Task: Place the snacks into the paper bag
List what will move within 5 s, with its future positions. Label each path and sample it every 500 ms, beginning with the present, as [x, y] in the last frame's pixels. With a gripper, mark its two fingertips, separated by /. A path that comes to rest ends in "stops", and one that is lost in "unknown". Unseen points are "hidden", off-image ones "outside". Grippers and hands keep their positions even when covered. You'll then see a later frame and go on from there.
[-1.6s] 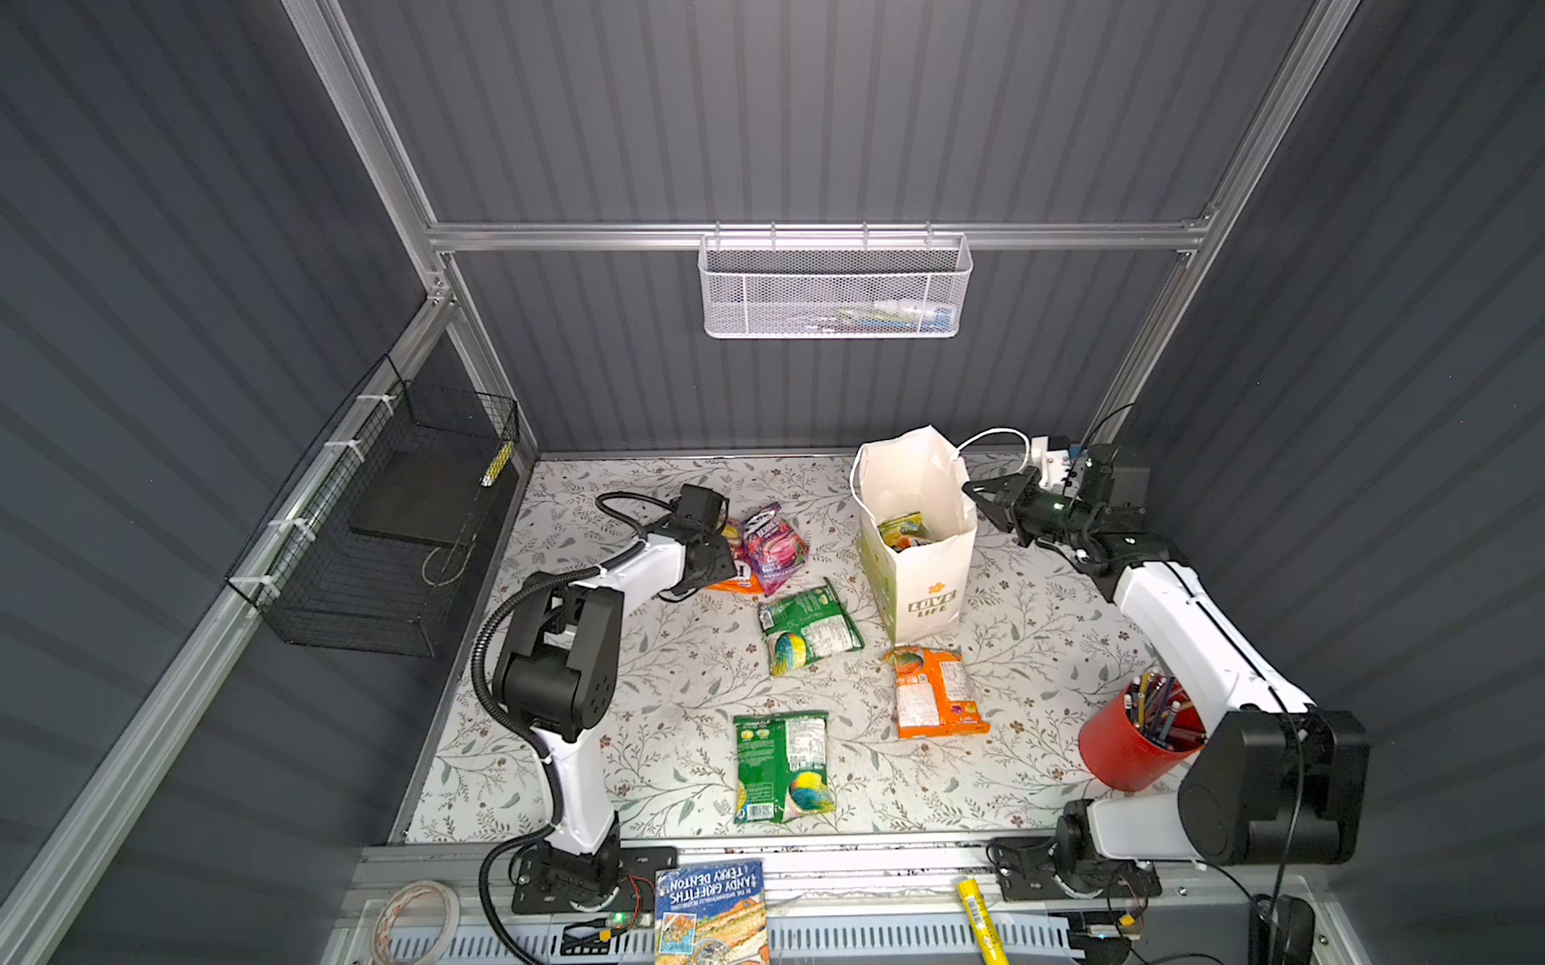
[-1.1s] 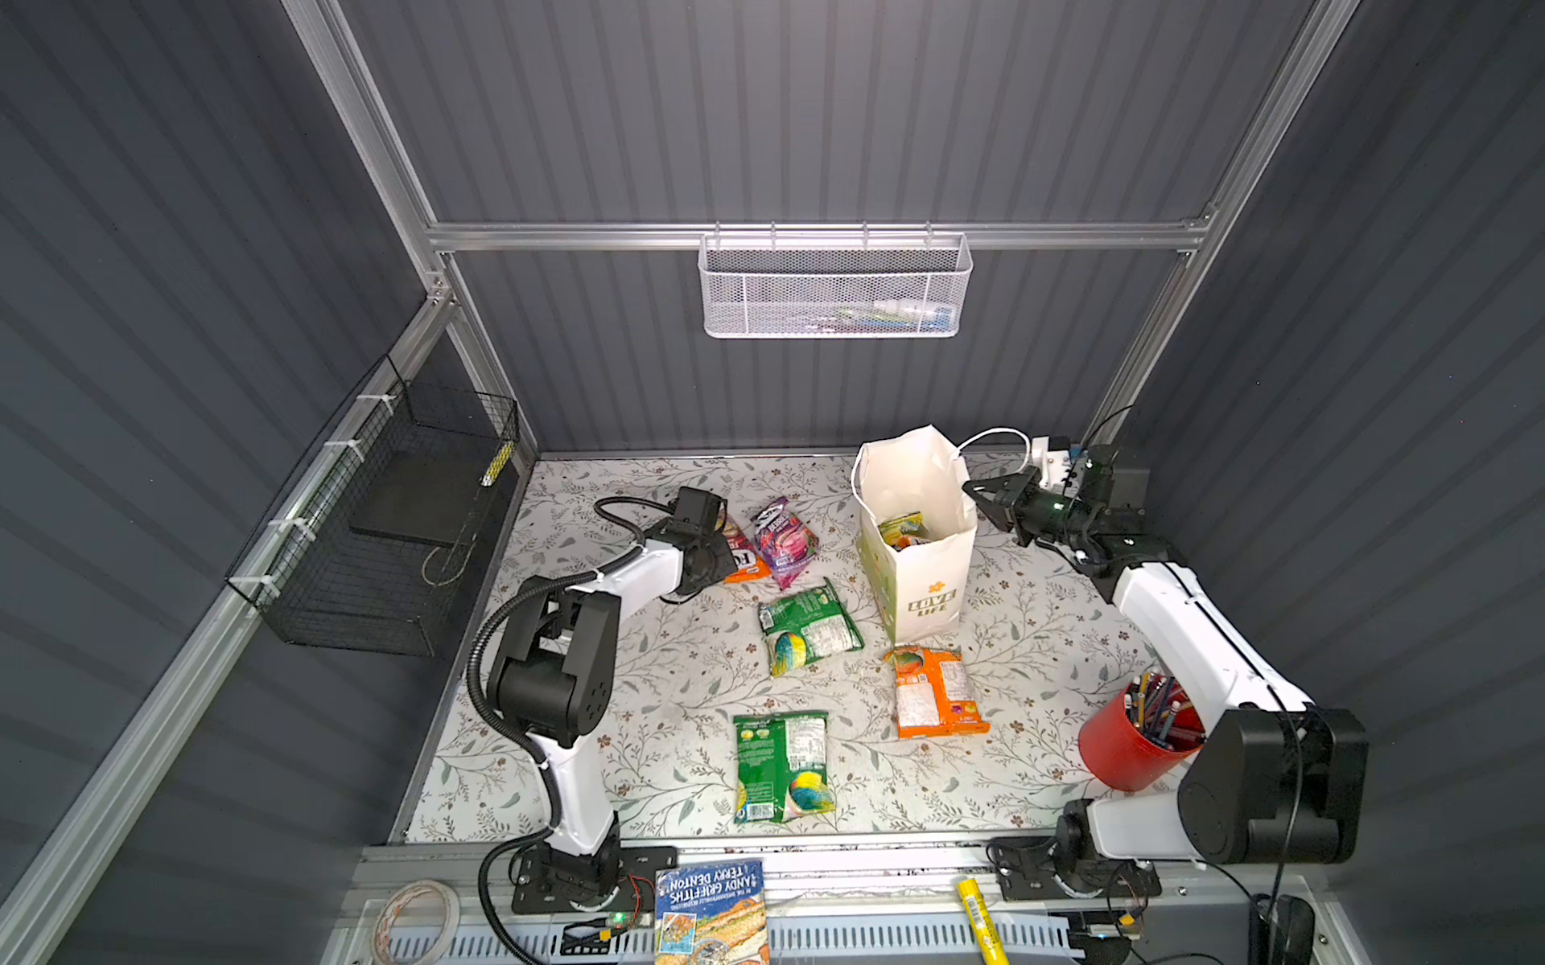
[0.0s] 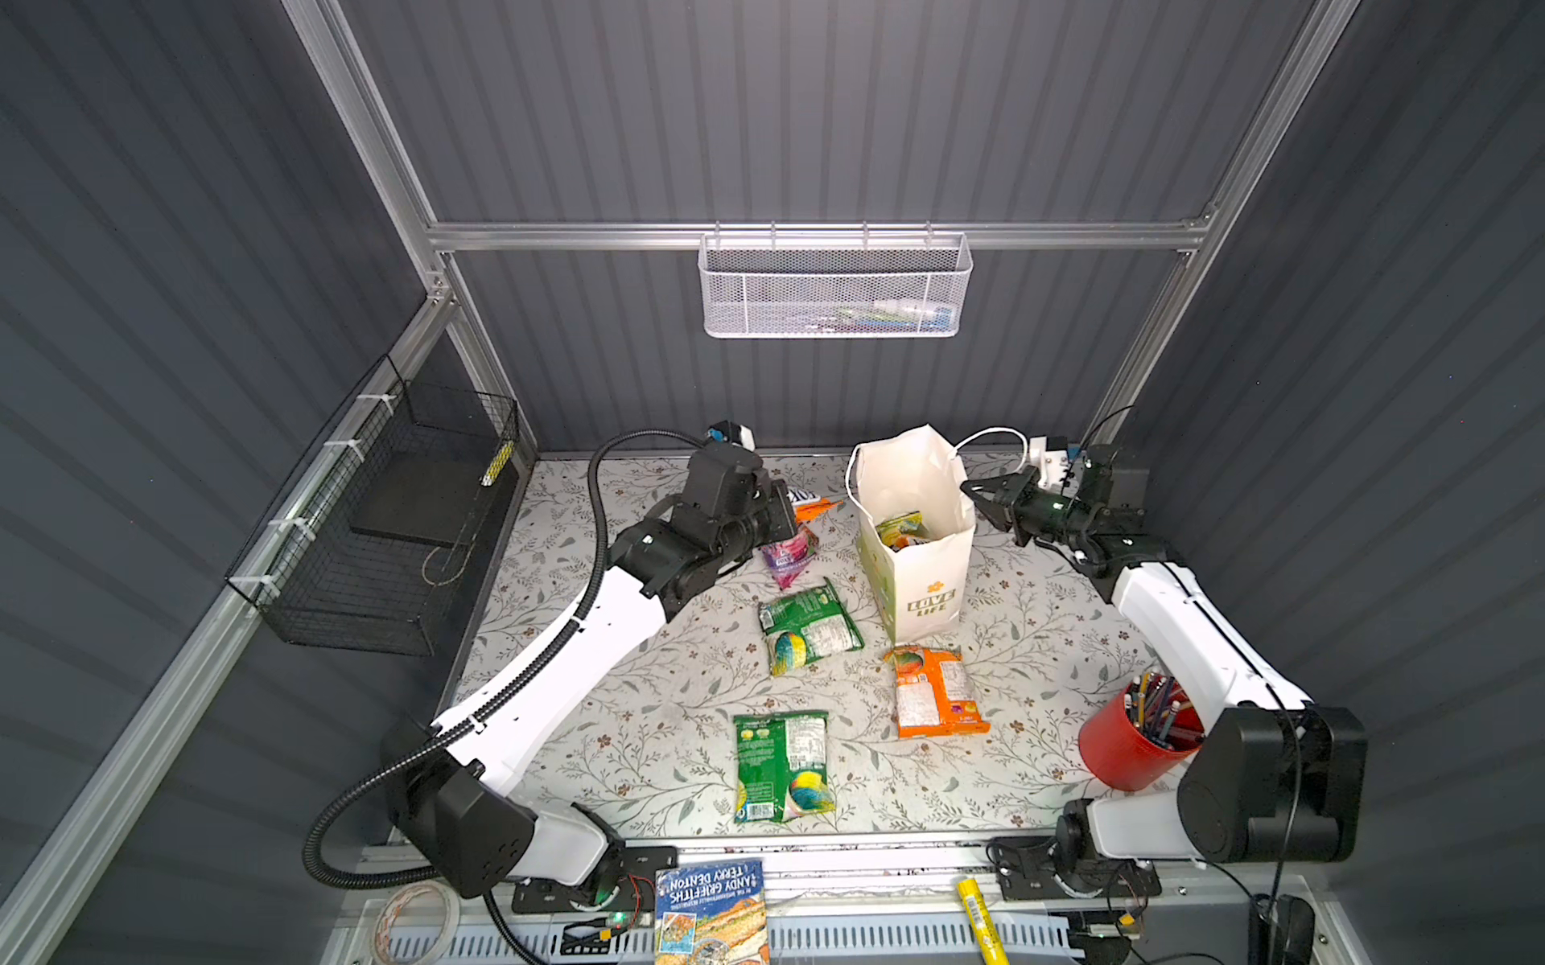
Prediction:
orange candy packet: [797, 509] [877, 487] [958, 465] [956, 475] [948, 488] [940, 499] [933, 515] [927, 524] stops
robot's left gripper: [785, 501]/[786, 501] [851, 426]/[853, 426] [953, 443]/[955, 443] [940, 460]/[941, 460] [923, 471]/[925, 471] [925, 491]/[927, 491] [904, 506]/[905, 506] [923, 496]/[965, 503] [907, 455]/[983, 466] [823, 510]/[896, 514] [845, 515]/[868, 511]

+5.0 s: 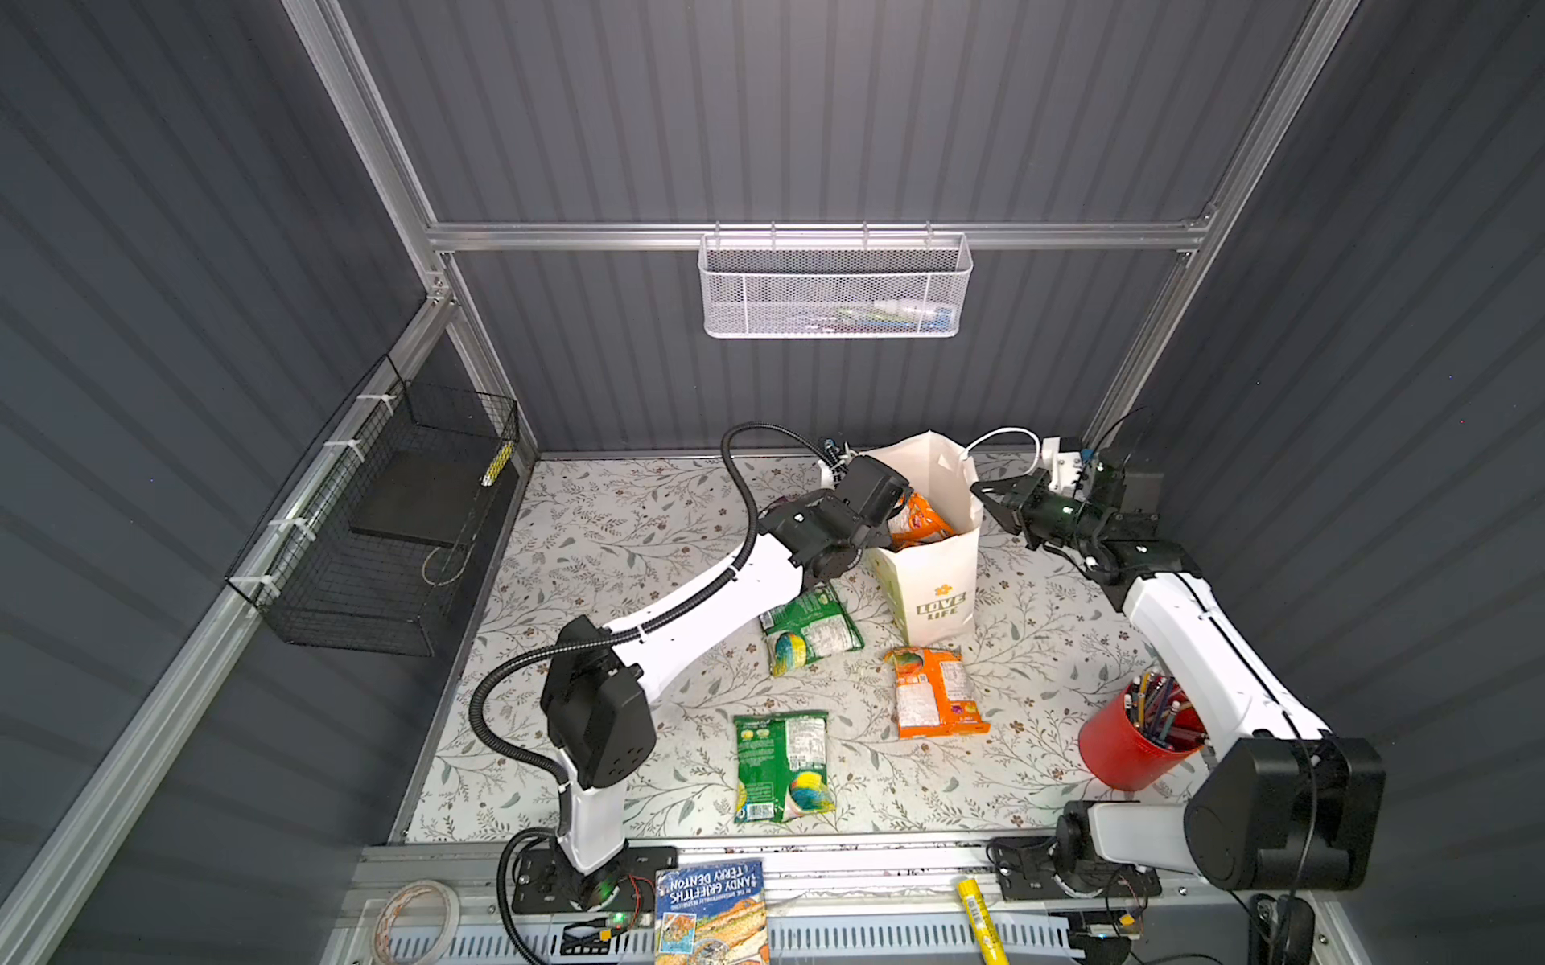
robot's left gripper: [848, 514]/[864, 511] [898, 493]/[899, 493] [901, 490]/[902, 490] [894, 487]/[896, 487] [873, 466]/[874, 466] [841, 472]/[906, 466] [806, 525]/[873, 526] [748, 575]/[804, 563] [741, 549]/[791, 533] [765, 535]/[786, 527] [760, 555]/[766, 552]

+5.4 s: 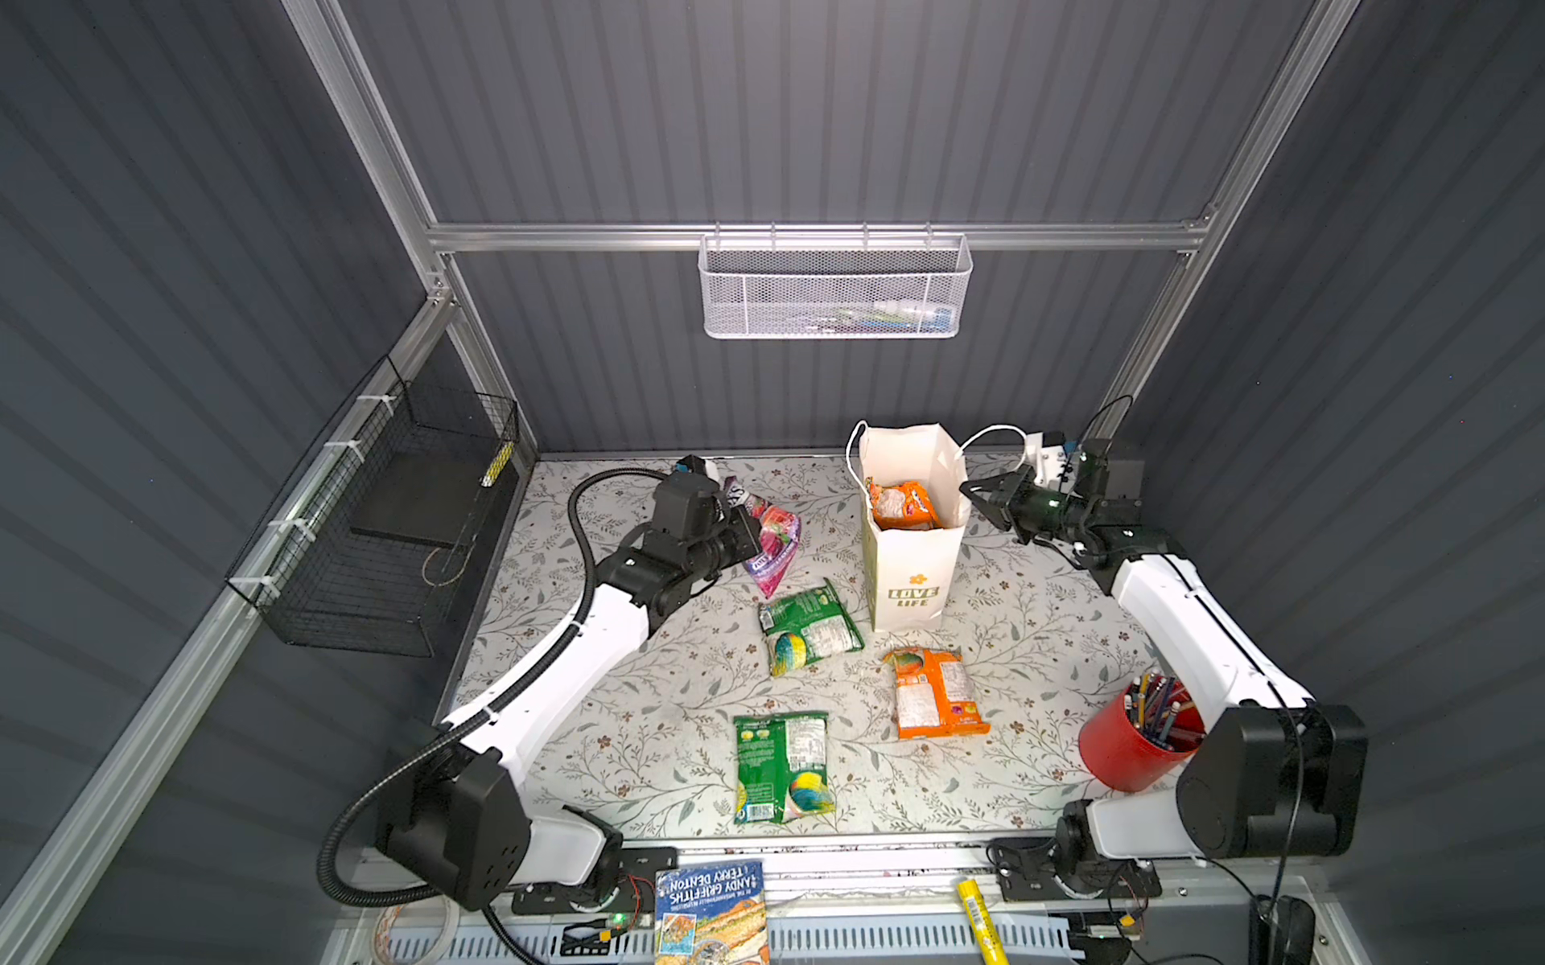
pink and purple candy packet: [768, 545] [872, 473] [943, 466] [934, 495] [927, 508] stops
robot's left gripper: [756, 527]/[762, 525] [859, 466]/[866, 466] [941, 442]/[949, 444] [924, 480]/[931, 483] [922, 498]/[950, 508] [889, 476]/[954, 495] [831, 506]/[900, 522] [799, 558]/[865, 566] [796, 596]/[857, 604] [817, 602]/[874, 611] [807, 605]/[862, 617]

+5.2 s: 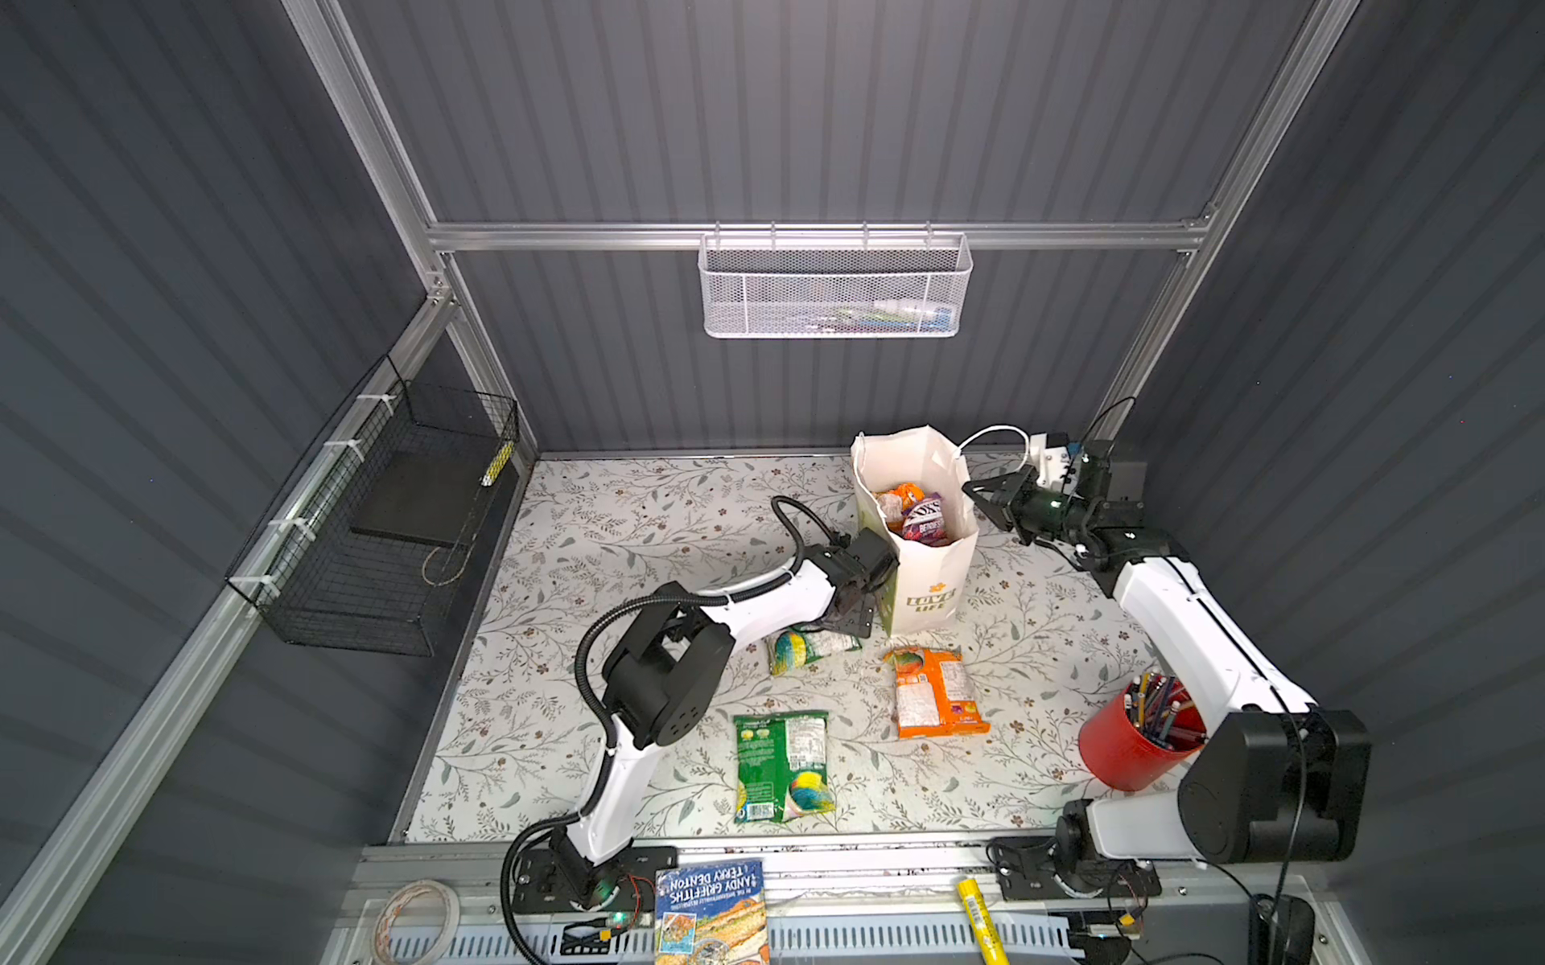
green snack packet: [811, 630] [799, 631] [791, 631] [812, 585] [849, 511] [886, 437] [938, 443] hidden hidden hidden [903, 504]
robot's left gripper: [797, 609]/[853, 621] [792, 617]/[831, 624] [802, 620]/[813, 622] [798, 602]/[809, 602] [820, 525]/[831, 524] [887, 445]/[899, 445] [949, 443]/[960, 444] [933, 458]/[944, 459] [920, 480]/[931, 482] [890, 481]/[907, 483] [901, 471]/[955, 473]

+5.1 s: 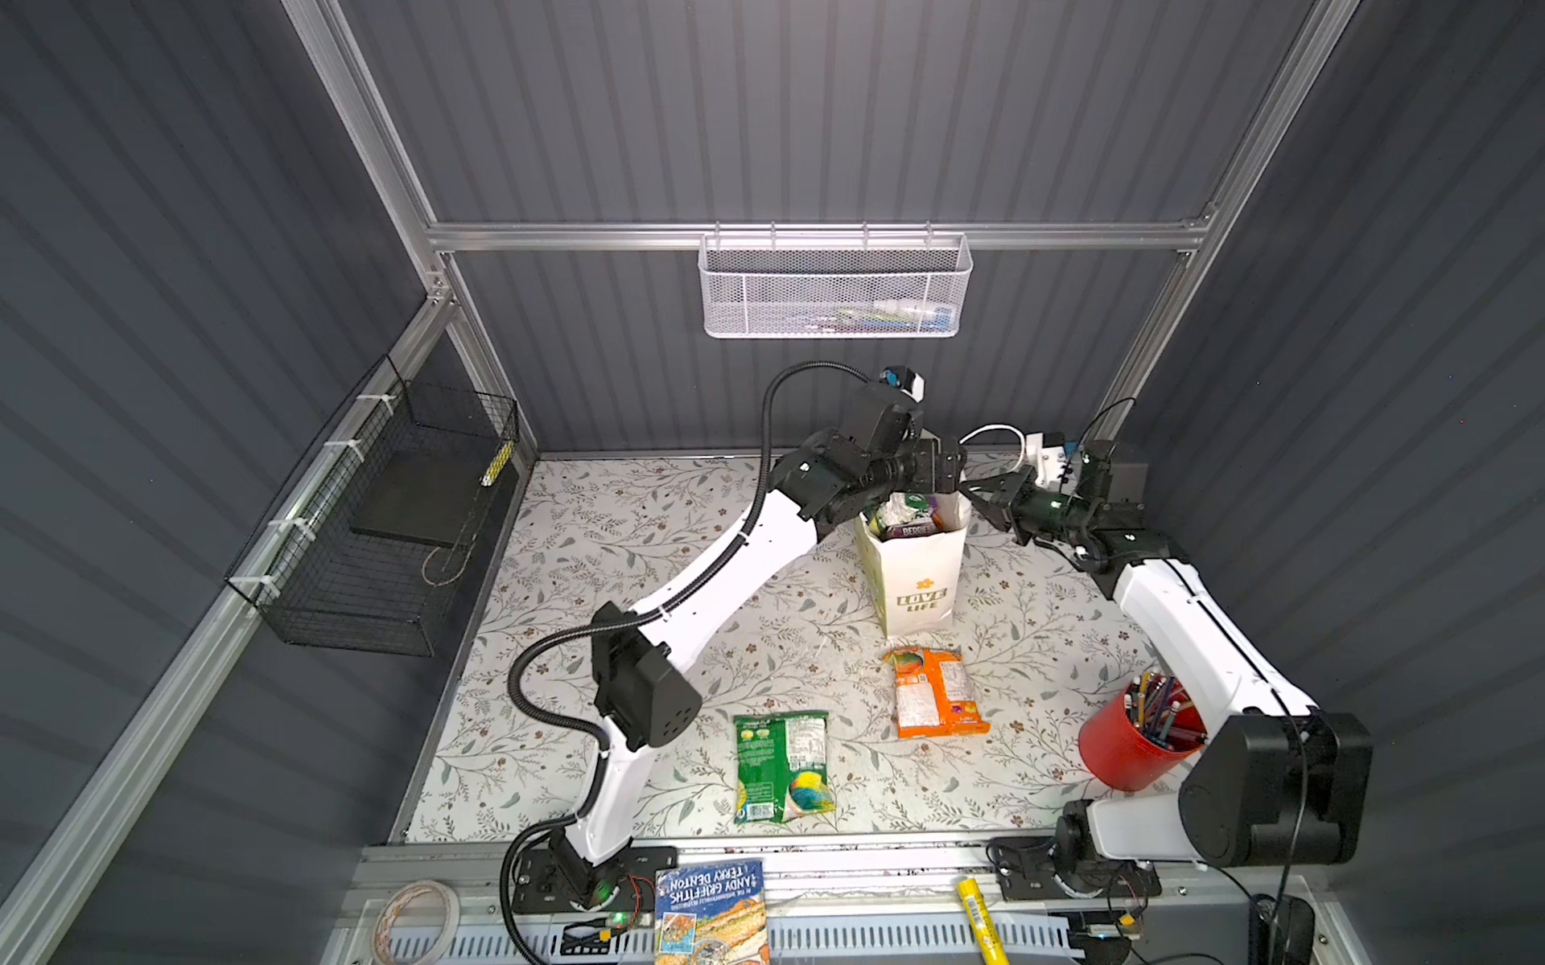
white paper bag: [912, 531] [912, 531] [912, 531] [912, 531] [903, 531] [855, 504] [850, 524] [846, 544] [841, 560] stops
pink and purple candy packet: [910, 526] [913, 525] [917, 524] [920, 524] [920, 521] [872, 495] [865, 516] [858, 538] [851, 556] stops
green snack packet: [903, 504] [904, 499] [906, 493] [908, 487] [908, 487] [859, 458] [853, 482] [847, 505] [841, 524] stops
robot's left gripper: [908, 455]/[966, 457] [833, 453]/[906, 453] [835, 508]/[885, 508] [873, 502]/[875, 502] [855, 494]/[857, 494] [801, 462]/[803, 462] [781, 499]/[782, 499] [782, 515]/[783, 515] [796, 519]/[798, 519] [788, 525]/[790, 525] [784, 534]/[786, 534]
robot's right gripper: [961, 486]/[961, 486] [961, 486]/[961, 486] [961, 486]/[961, 487] [961, 487]/[962, 487] [956, 491]/[956, 491] [905, 471]/[905, 471] [893, 523]/[894, 523] [899, 523]/[900, 524] [909, 487]/[942, 493] [965, 596]/[1015, 608] [917, 665]/[968, 679]

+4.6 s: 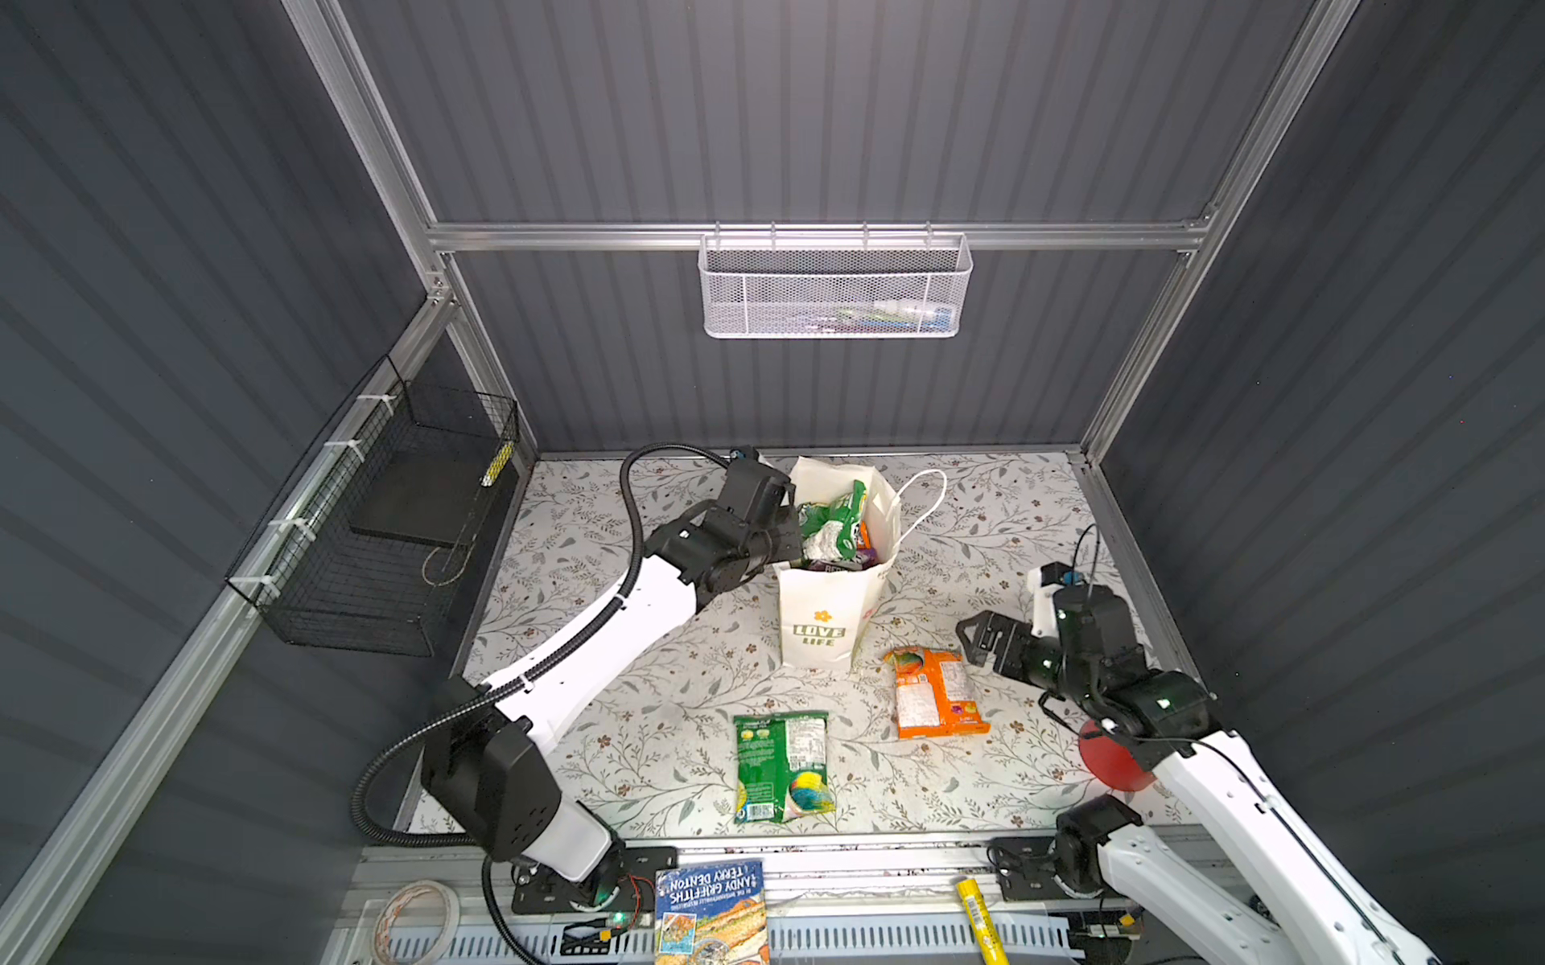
orange and white snack packet: [934, 692] [930, 694] [918, 689] [917, 686] [944, 639] [970, 546] [877, 495] [829, 524] [826, 544] [830, 557] [828, 562]
robot's right gripper: [958, 621]/[1009, 637] [909, 670]/[961, 683] [907, 670]/[940, 678] [921, 668]/[924, 669] [955, 637]/[958, 638] [1007, 545]/[1010, 545] [895, 470]/[898, 470] [832, 511]/[834, 511] [837, 542]/[840, 541] [847, 554]/[864, 550] [832, 516]/[856, 510]

